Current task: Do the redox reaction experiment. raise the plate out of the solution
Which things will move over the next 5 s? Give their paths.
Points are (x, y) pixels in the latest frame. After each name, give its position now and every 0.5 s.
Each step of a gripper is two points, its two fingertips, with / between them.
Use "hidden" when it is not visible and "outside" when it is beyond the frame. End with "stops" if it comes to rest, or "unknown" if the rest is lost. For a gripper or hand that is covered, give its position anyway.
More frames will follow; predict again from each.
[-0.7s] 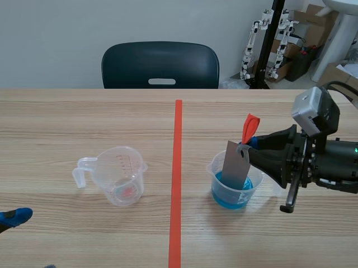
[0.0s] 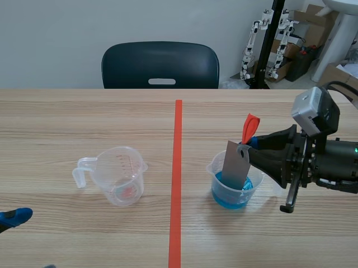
metal plate with red tab: (236, 164) (236, 158) (236, 152) (236, 145) (238, 137) (244, 127) (252, 114) (258, 102) (265, 90) stops
robot's left gripper: (28, 221)/outside (28, 221)/outside (28, 221)/outside outside outside outside (95, 101)/(95, 101) (159, 87)/(159, 87) (187, 109)/(187, 109) (196, 123)/(196, 123) (195, 126)/(195, 126)
robot's right gripper: (244, 145)/(245, 145) (244, 145)/(245, 145) (245, 130)/(246, 129) (248, 118)/(248, 117) (250, 111)/(251, 110) (256, 96)/(256, 95) (265, 79)/(266, 78) (281, 54)/(281, 53) (284, 46)/(284, 45) stops

